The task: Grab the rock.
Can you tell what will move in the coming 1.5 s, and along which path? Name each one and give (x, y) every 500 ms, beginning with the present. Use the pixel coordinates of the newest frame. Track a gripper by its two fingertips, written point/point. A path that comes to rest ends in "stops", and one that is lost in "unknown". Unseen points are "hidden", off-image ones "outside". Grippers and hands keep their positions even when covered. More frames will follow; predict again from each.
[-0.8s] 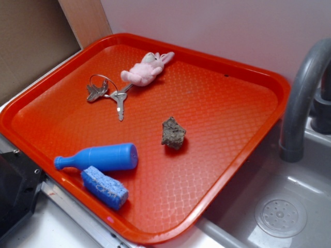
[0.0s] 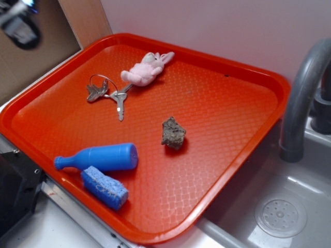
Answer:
robot's right gripper: (42, 2)/(47, 21) (152, 55)/(144, 86) (180, 87)/(172, 120) (181, 106)/(172, 139)

